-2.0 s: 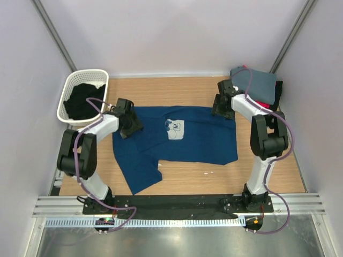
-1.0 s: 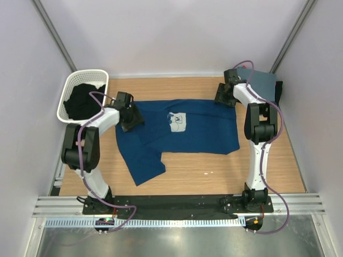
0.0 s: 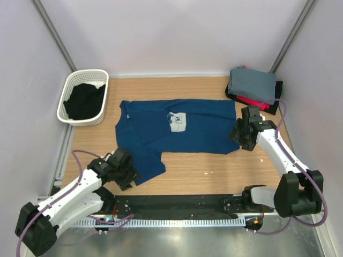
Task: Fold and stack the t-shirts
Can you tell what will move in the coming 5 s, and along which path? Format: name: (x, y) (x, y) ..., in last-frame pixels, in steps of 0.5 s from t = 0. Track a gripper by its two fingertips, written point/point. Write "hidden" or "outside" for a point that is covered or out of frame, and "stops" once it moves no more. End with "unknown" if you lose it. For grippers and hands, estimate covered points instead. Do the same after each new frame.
robot's left gripper: (132, 185)/(140, 178) (134, 187)/(138, 183) (138, 183)/(138, 183) (135, 182)/(135, 182) (134, 181)/(134, 181) (133, 180)/(134, 180) (133, 180)/(133, 180) (133, 179)/(133, 179) (133, 177)/(134, 177) (133, 178)/(133, 177) (133, 170)/(133, 170)
robot's right gripper: (230, 141)/(242, 147) (230, 141)/(242, 148) (229, 145)/(241, 152) (234, 149)/(239, 153) (235, 147)/(236, 148) (236, 134)/(238, 135) (234, 146)/(245, 151) (235, 157)/(243, 161) (235, 151)/(241, 155) (236, 153)/(242, 156) (239, 153)/(239, 153)

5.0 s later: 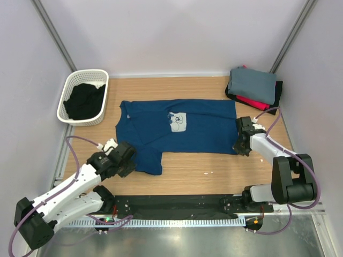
dark blue t-shirt with white print: (175, 131) (176, 126) (177, 123) (177, 121) (178, 119) stops
robot's left gripper: (133, 169)/(133, 169) (136, 137)/(136, 136) (131, 112)/(131, 112) (134, 103)/(134, 103) (133, 101)/(133, 101) (133, 97)/(133, 97) (132, 97)/(132, 97) (133, 99)/(133, 99) (129, 104)/(144, 99) (137, 118)/(147, 109) (140, 122)/(146, 116)
robot's right gripper: (239, 153)/(239, 153) (238, 141)/(238, 141) (237, 132)/(237, 132) (239, 125)/(239, 125) (238, 123)/(238, 123) (238, 122)/(238, 122) (236, 120)/(236, 120) (235, 120)/(235, 120) (233, 111)/(239, 114) (222, 105)/(229, 107) (220, 113)/(228, 115)

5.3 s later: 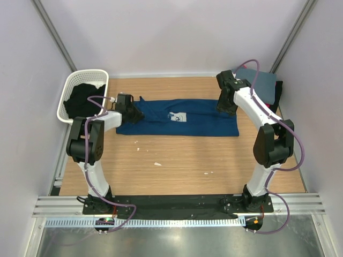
robot's left gripper: (142, 117)/(143, 116) (146, 108)/(146, 108) (152, 102)/(152, 102) (155, 100)/(164, 92) (126, 84)/(135, 77) (135, 94)/(141, 91) (138, 95)/(143, 92) (143, 97)/(148, 95) (144, 97)/(146, 96) (146, 97)/(146, 97) (144, 88)/(144, 88)
robot's right gripper: (221, 113)/(229, 115) (221, 115)/(229, 117) (221, 115)/(229, 117) (219, 113)/(227, 115) (167, 92)/(174, 92) (163, 102)/(169, 102) (160, 103)/(165, 104) (163, 106)/(163, 106) (165, 106)/(165, 106) stops

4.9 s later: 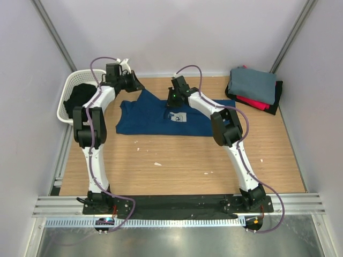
dark blue t-shirt with white print: (177, 116) (178, 118) (178, 118) (178, 118) (178, 118) (178, 118) (178, 118) (178, 118) (178, 118) (179, 119) (182, 127)
robot's left gripper: (144, 88)/(144, 88) (144, 100)/(144, 100) (143, 114)/(143, 114) (139, 117)/(139, 117) (138, 124)/(138, 124) (137, 125)/(137, 125) (136, 125)/(136, 125) (127, 99)/(142, 94) (144, 112)/(156, 102) (143, 118)/(153, 106) (144, 104)/(155, 94)
robot's right gripper: (167, 106)/(167, 106) (167, 104)/(172, 105) (177, 95)/(183, 97) (189, 102)/(196, 104) (161, 99)/(168, 100) (152, 110)/(159, 112) (158, 117)/(162, 118) (166, 98)/(178, 101) (209, 103)/(222, 105) (206, 115)/(218, 114) (202, 132)/(215, 132)

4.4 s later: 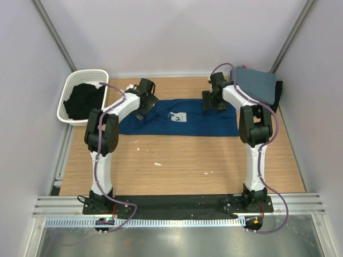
dark blue t-shirt with white print: (178, 118) (181, 125) (182, 134) (184, 137) stops
robot's left gripper: (144, 117)/(154, 105) (142, 107)/(153, 97) (155, 98)/(167, 92) (181, 100)/(192, 96) (181, 95)/(193, 89) (176, 90)/(185, 85) (188, 133)/(194, 131) (188, 134)/(192, 133) (190, 134)/(191, 133) (190, 133)/(190, 133) (186, 137)/(186, 137)
robot's right gripper: (205, 113)/(218, 112) (205, 127)/(218, 127) (186, 153)/(199, 152) (175, 169)/(188, 167) (176, 152)/(191, 152) (214, 112)/(229, 118) (204, 111)/(206, 111) (194, 114)/(195, 114) stops

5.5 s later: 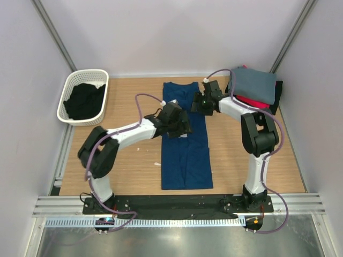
dark blue t-shirt with white print: (185, 138) (185, 138) (185, 138) (185, 137) (185, 135) (185, 133) (184, 123) (184, 120) (184, 117) stops
robot's left gripper: (181, 135)/(192, 131) (157, 165)/(168, 160) (155, 180)/(164, 174) (159, 184)/(166, 179) (162, 185)/(162, 185) (165, 169)/(165, 169) (161, 142)/(161, 142) (164, 127)/(164, 127) (164, 120)/(164, 120) (164, 115)/(164, 115) (160, 116)/(168, 114)
robot's right gripper: (190, 112)/(200, 114) (204, 148)/(218, 153) (206, 179)/(214, 182) (206, 182)/(212, 185) (210, 186)/(211, 186) (207, 168)/(207, 168) (209, 144)/(209, 144) (204, 130)/(204, 130) (203, 121)/(203, 121) (203, 117)/(203, 117) (201, 113)/(203, 113)

